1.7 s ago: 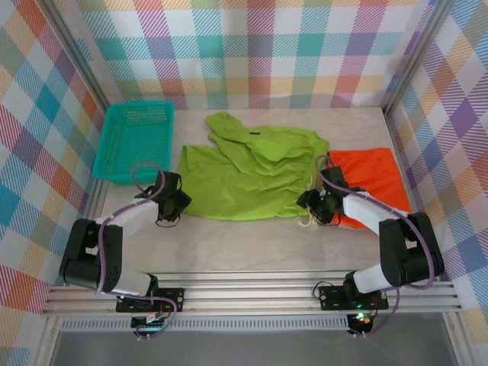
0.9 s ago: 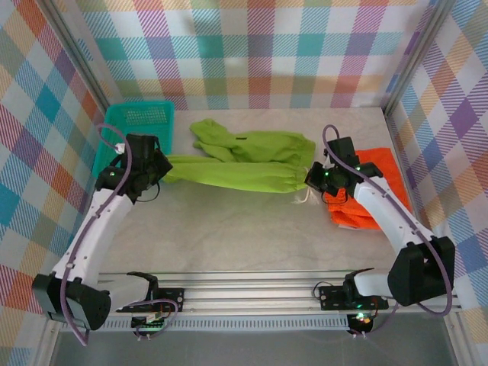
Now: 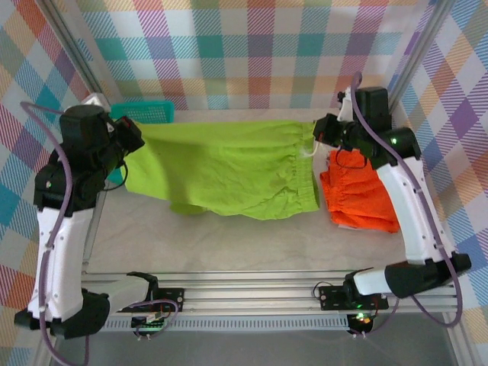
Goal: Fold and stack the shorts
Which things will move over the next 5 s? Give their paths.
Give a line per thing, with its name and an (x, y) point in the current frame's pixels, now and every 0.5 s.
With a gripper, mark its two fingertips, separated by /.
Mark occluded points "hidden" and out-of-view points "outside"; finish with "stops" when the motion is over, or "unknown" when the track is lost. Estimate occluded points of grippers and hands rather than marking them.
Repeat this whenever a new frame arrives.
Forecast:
lime green shorts: (225, 165) (236, 103) (236, 127) (234, 167) (237, 179) (240, 185) (242, 184) (244, 181) (250, 181) (236, 202) (235, 204)
robot's left gripper: (133, 126)/(133, 126) (148, 53)/(148, 53) (151, 103)/(151, 103) (157, 170)/(157, 170) (172, 154)/(172, 153) (187, 136)/(187, 136) (191, 119)/(212, 106) (207, 175)/(228, 163) (201, 197)/(221, 185) (183, 223)/(204, 209) (190, 205)/(210, 190)
robot's right gripper: (317, 129)/(317, 129) (318, 63)/(318, 63) (324, 100)/(324, 100) (314, 177)/(314, 177) (319, 174)/(319, 174) (319, 164)/(320, 165) (321, 129)/(335, 144) (286, 152)/(301, 167) (287, 151)/(302, 166) (277, 170)/(293, 186) (273, 156)/(289, 173)

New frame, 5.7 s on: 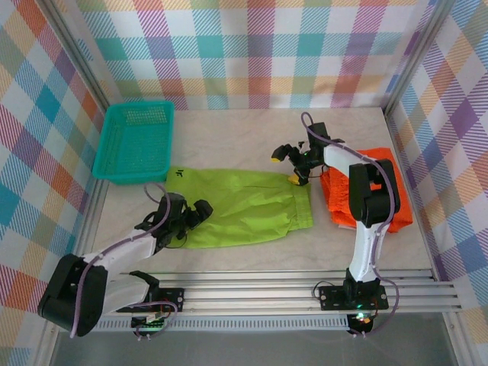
lime green shorts: (234, 207) (234, 207) (234, 207) (234, 207) (233, 207) (252, 199) (275, 187) (278, 184) (272, 185) (263, 191) (260, 194)
robot's left gripper: (190, 224)/(209, 209) (190, 208)/(208, 193) (196, 217)/(215, 203) (196, 216)/(215, 203) (194, 218)/(213, 205) (189, 211)/(208, 198) (190, 211)/(210, 197) (214, 205)/(223, 200) (235, 220)/(235, 220) (242, 223)/(242, 223) (243, 223)/(245, 222)
robot's right gripper: (274, 161)/(289, 178) (286, 151)/(305, 161) (296, 199)/(318, 207) (294, 208)/(311, 213) (301, 209)/(302, 209) (309, 186)/(310, 186) (332, 162)/(334, 162) (325, 148)/(327, 147) (313, 142)/(315, 141) (281, 150)/(282, 149) (263, 171)/(264, 170)

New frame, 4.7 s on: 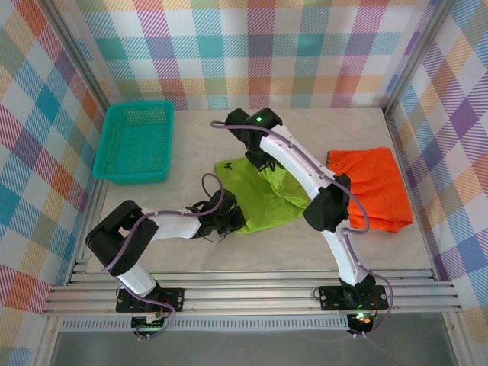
lime green shorts: (262, 193) (259, 194) (257, 195) (256, 196) (255, 196) (253, 197) (252, 197) (249, 199) (247, 202) (245, 203) (243, 205)
robot's left gripper: (243, 222)/(243, 222) (239, 224)/(247, 220) (208, 215)/(227, 203) (197, 199)/(215, 185) (236, 173)/(250, 157) (228, 175)/(241, 158) (221, 180)/(236, 164) (233, 200)/(248, 185) (231, 219)/(246, 206) (218, 224)/(236, 212) (219, 201)/(238, 190)
robot's right gripper: (271, 160)/(272, 159) (260, 173)/(261, 172) (238, 181)/(249, 177) (228, 157)/(248, 161) (260, 168)/(276, 181) (264, 186)/(278, 202) (268, 195)/(281, 211) (265, 148)/(280, 164) (268, 161)/(287, 172) (270, 187)/(288, 192) (265, 195)/(280, 200)

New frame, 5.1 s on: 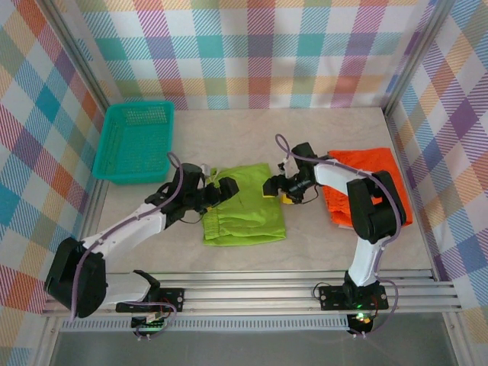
lime green shorts: (242, 205) (242, 206) (242, 205) (242, 204) (259, 199) (286, 191) (309, 181) (328, 169) (347, 168) (361, 168) (370, 174)
orange folded shorts: (366, 189) (366, 189) (366, 189) (366, 189) (366, 189) (366, 189) (366, 189) (366, 189) (369, 189) (372, 189) (378, 189)
robot's left gripper: (218, 200)/(236, 188) (215, 212)/(234, 200) (216, 211)/(234, 199) (214, 211)/(232, 199) (202, 203)/(220, 190) (202, 202)/(220, 190) (202, 203)/(220, 190) (204, 202)/(221, 190) stops
robot's right gripper: (263, 196)/(279, 201) (260, 200)/(273, 206) (256, 200)/(268, 206) (260, 204)/(260, 205) (276, 191)/(277, 191) (300, 178)/(302, 178) (314, 167)/(316, 167) (331, 156)/(333, 155) (360, 152)/(362, 152) (384, 158)/(386, 158) (398, 164)/(401, 164)

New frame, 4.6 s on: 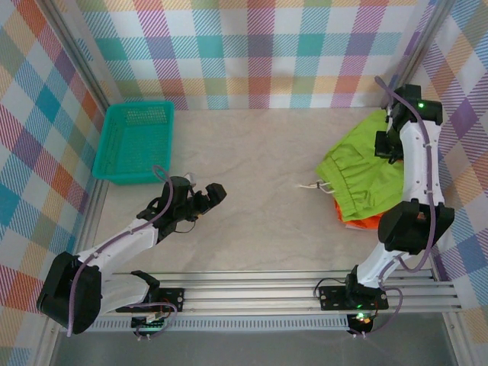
lime green shorts: (364, 168) (371, 175) (373, 180) (371, 181) (371, 184) (371, 184) (369, 184) (372, 184) (375, 184) stops
robot's left gripper: (206, 205)/(223, 192) (206, 205)/(224, 192) (206, 206)/(224, 193) (205, 206)/(223, 193) (204, 206)/(222, 193) (203, 207)/(221, 194) (202, 205)/(219, 192) (173, 187)/(198, 177) (142, 187)/(170, 179) (137, 189)/(163, 179) (149, 185)/(175, 181)
robot's right gripper: (389, 157)/(391, 157) (403, 168)/(407, 168) (382, 147)/(410, 159) (357, 165)/(367, 187) (365, 160)/(368, 183) (330, 132)/(338, 152) (324, 148)/(331, 168) (323, 130)/(339, 139) (321, 174)/(343, 175) stops

